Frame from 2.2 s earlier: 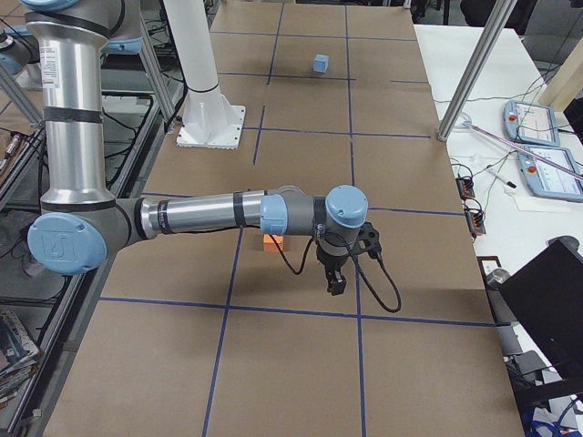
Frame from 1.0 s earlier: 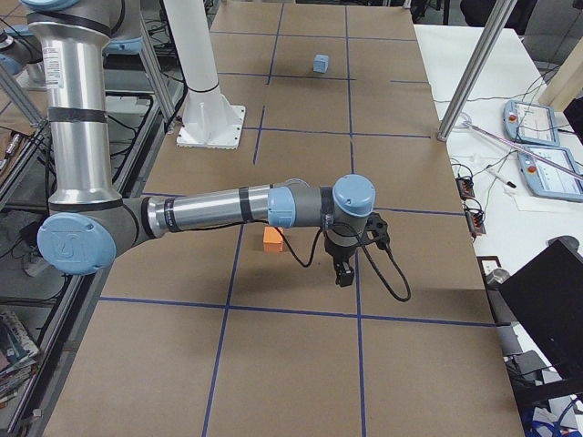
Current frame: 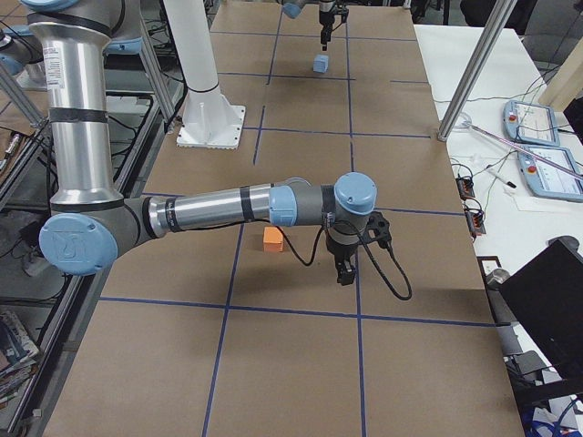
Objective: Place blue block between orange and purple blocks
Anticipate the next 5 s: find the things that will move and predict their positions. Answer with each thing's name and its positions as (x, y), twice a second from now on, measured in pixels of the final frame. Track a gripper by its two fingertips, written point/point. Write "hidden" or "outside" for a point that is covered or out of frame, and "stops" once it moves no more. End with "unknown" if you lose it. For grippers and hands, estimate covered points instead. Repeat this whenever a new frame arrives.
light blue block: (321, 64) (321, 64) (321, 64) (323, 66) (326, 68) (323, 84) (316, 109) (311, 123) stops
robot's left gripper: (327, 44)/(324, 53) (323, 56)/(319, 65) (321, 59)/(317, 69) (320, 66)/(317, 75) (323, 69)/(321, 74) (327, 81)/(328, 86) (318, 111)/(318, 117) (312, 124)/(312, 131) (320, 107)/(321, 119) (338, 59)/(337, 69) (350, 12)/(346, 23)
robot's right gripper: (332, 251)/(341, 281) (332, 251)/(341, 281) (332, 251)/(341, 281) (331, 251)/(341, 281) (331, 251)/(341, 281) (331, 252)/(340, 281) (330, 252)/(339, 282) (330, 253)/(339, 283) (332, 250)/(341, 280) (339, 228)/(347, 256) (342, 176)/(349, 200)

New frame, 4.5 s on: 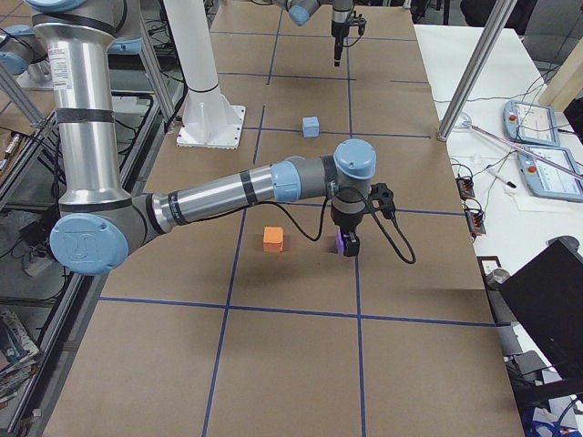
light blue block: (311, 127) (311, 127) (311, 127) (311, 127) (311, 127) (311, 127) (313, 128) (323, 134) (329, 154) (325, 203) (318, 221)
robot's left gripper: (339, 56)/(338, 66) (350, 10)/(346, 21) outside/(328, 3) outside/(321, 2) stops
robot's right gripper: (339, 225)/(348, 253) (343, 173)/(349, 197) (332, 133)/(336, 153) (318, 116)/(320, 132) (319, 109)/(322, 123) (315, 116)/(319, 130) (311, 123)/(315, 135) (319, 125)/(320, 133) (337, 149)/(338, 158) (329, 197)/(331, 208) (313, 229)/(314, 242)

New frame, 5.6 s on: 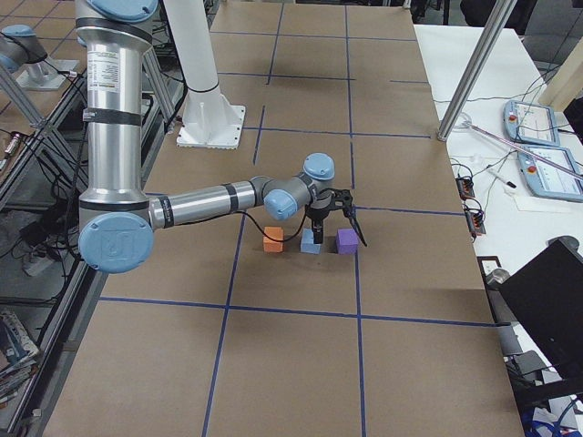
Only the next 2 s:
robot's right gripper: (316, 222)/(317, 243) (327, 227)/(330, 252) (327, 253)/(335, 282) (323, 257)/(330, 287) (322, 256)/(328, 285)

